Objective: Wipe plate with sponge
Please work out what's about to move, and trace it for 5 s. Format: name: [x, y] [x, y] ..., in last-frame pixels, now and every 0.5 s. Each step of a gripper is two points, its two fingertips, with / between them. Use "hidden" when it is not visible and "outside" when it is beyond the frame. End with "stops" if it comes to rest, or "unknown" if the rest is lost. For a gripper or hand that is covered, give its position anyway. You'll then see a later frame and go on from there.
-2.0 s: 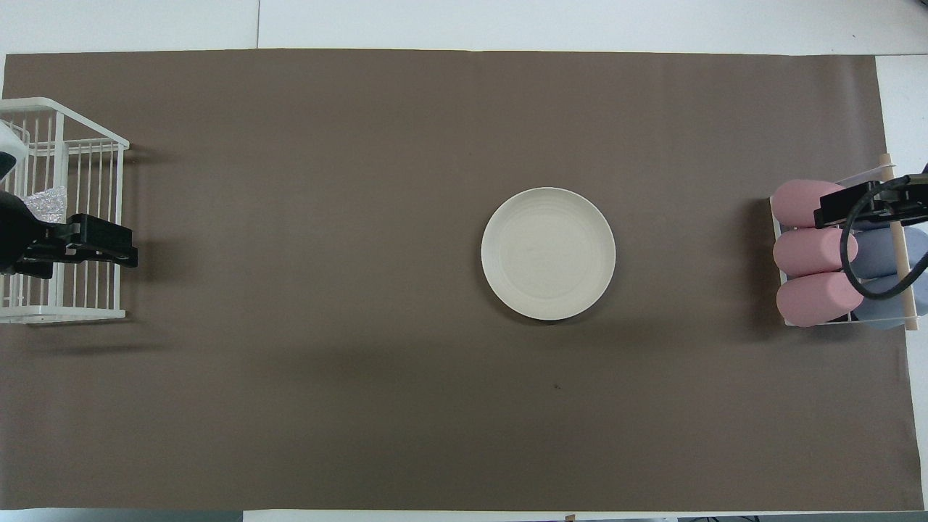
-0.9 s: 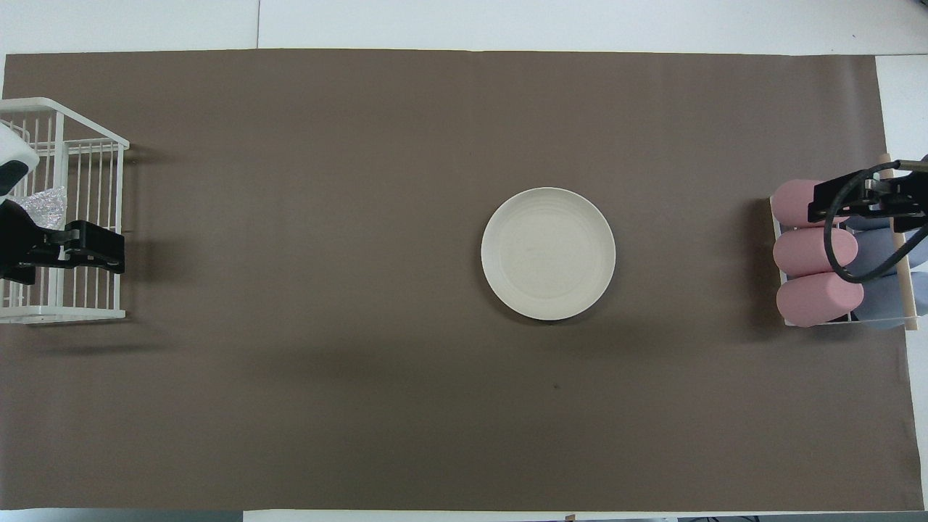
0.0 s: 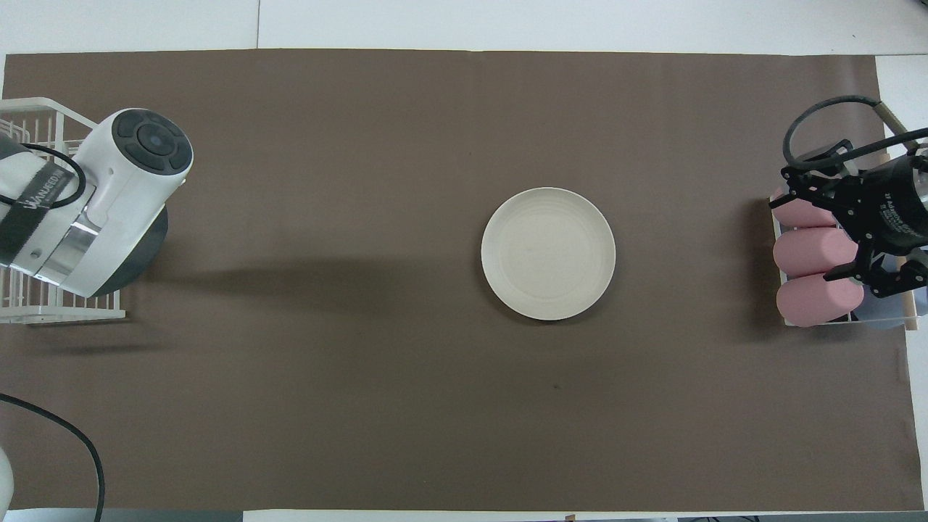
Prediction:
silver mesh sponge: hidden hidden hidden hidden [86, 242] [180, 250] [253, 273] [349, 314] [407, 337] [404, 349] [400, 357]
robot's left gripper: [98, 240]/[19, 228] [88, 229]/[15, 212] [51, 223]/[30, 218] [38, 212]/[34, 211] [98, 231]/[94, 231] [182, 236]/[179, 238] [274, 278]/[273, 280] [355, 314]/[355, 315] [382, 333]/[381, 334] [383, 344]/[383, 345] [382, 353]/[382, 354]
robot's right gripper: [823, 271]/[772, 206] [750, 301]/[722, 224] [738, 321]/[708, 244] [717, 329]/[688, 252] [659, 354]/[631, 275] [584, 355]/[571, 273] [581, 359]/[568, 277] [550, 359]/[540, 277] [452, 400]/[446, 320] [436, 404]/[431, 327] [421, 384]/[419, 352]

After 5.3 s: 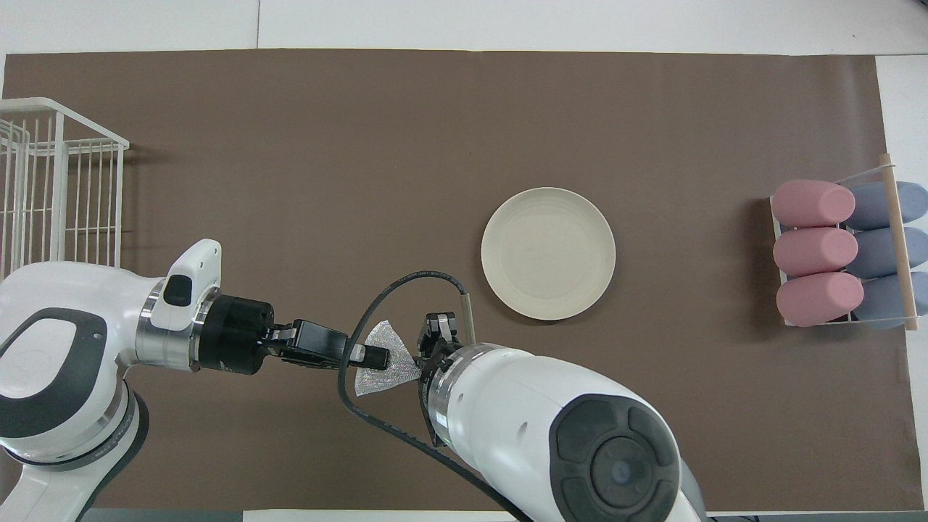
silver mesh sponge: [397, 360] [397, 362] [416, 347] [474, 298] [515, 285] [554, 272] [526, 275] [542, 264] [529, 270] [500, 277] [489, 282]
robot's left gripper: [383, 356]/[383, 357] [379, 364]/[374, 369] [339, 361]/[316, 369] [271, 346]/[231, 352] [212, 330]/[157, 329] [190, 325]/[134, 330] [190, 325]/[134, 330] [190, 323]/[133, 329] [190, 323]/[133, 329] [190, 322]/[134, 330] [220, 310]/[174, 326]
robot's right gripper: [419, 370]/[419, 362] [419, 370]/[419, 362] [449, 340]/[448, 333] [510, 281]/[508, 276] [524, 284]/[522, 279] [575, 262]/[573, 257] [511, 282]/[509, 277] [570, 251]/[567, 247] [544, 262]/[541, 257] [517, 276]/[514, 271] [493, 284]/[491, 278]

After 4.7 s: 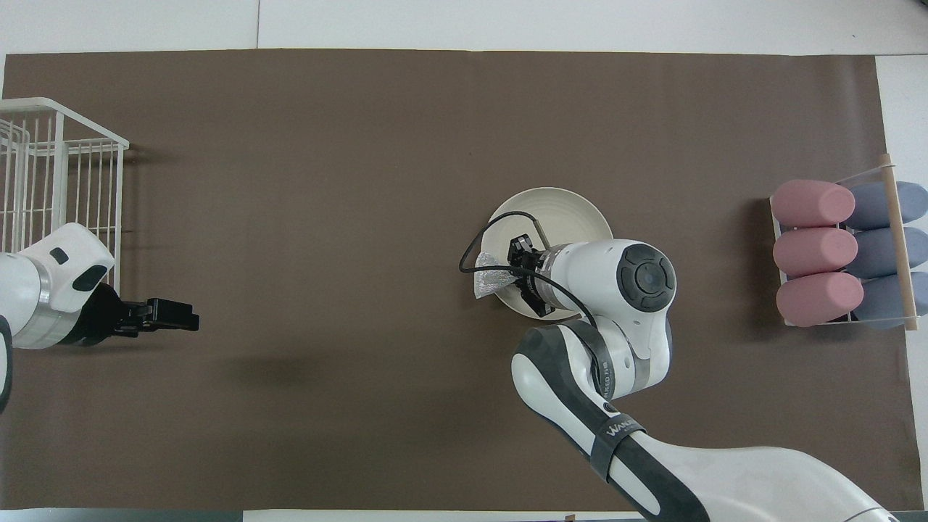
silver mesh sponge: [496, 276] [480, 290] [411, 338] [390, 351] [390, 351] [392, 349] [395, 349] [382, 349] [319, 339] [220, 329] [125, 331]
robot's left gripper: [192, 321]/[135, 330] [246, 302]/[211, 324] [289, 278]/[282, 314] [356, 304]/[348, 340] [384, 315]/[376, 342] [385, 331]/[384, 333] [383, 331]/[383, 333] [363, 324]/[363, 327] [305, 315]/[303, 316] [216, 297]/[213, 298] [96, 292]/[93, 293]
robot's right gripper: [494, 279]/[493, 274] [507, 290]/[505, 283] [456, 340]/[454, 332] [424, 360]/[423, 352] [424, 359]/[423, 351] [425, 358]/[424, 350] [442, 367]/[429, 323] [574, 337]/[518, 284] [745, 276]/[672, 251] [793, 250]/[719, 242] [861, 204]/[784, 214]

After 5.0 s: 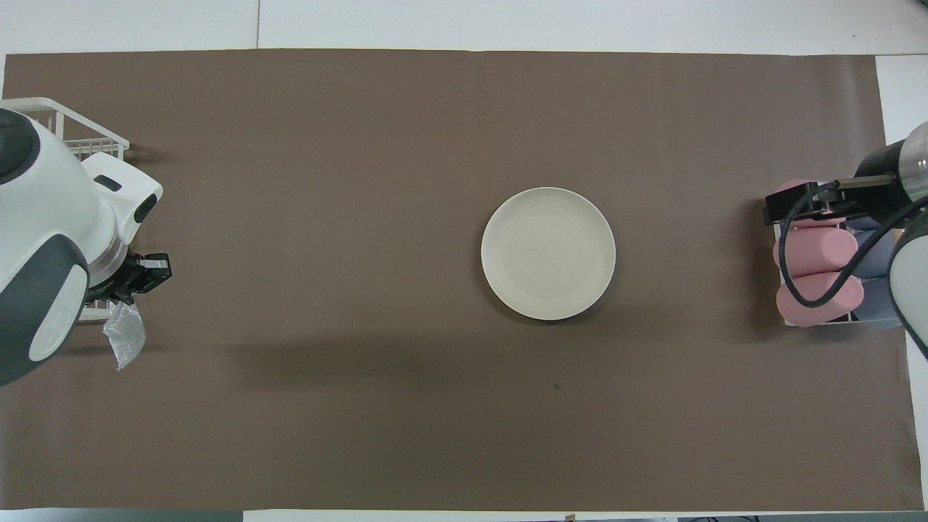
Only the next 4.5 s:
silver mesh sponge: [125, 331] hidden hidden hidden hidden hidden hidden [32, 200] stops
robot's left gripper: [97, 292]/[93, 293] [26, 231]/[22, 231] [6, 203]/[2, 202] [28, 196]/[24, 196] [37, 194]/[14, 193] [70, 193]/outside [92, 191]/[11, 203] [95, 229]/[10, 253] [114, 254]/[35, 279] [128, 247]/[50, 266]
robot's right gripper: [860, 204]/[784, 214] [868, 234]/[790, 235] [885, 238]/[807, 238] [891, 231]/[814, 230] stops

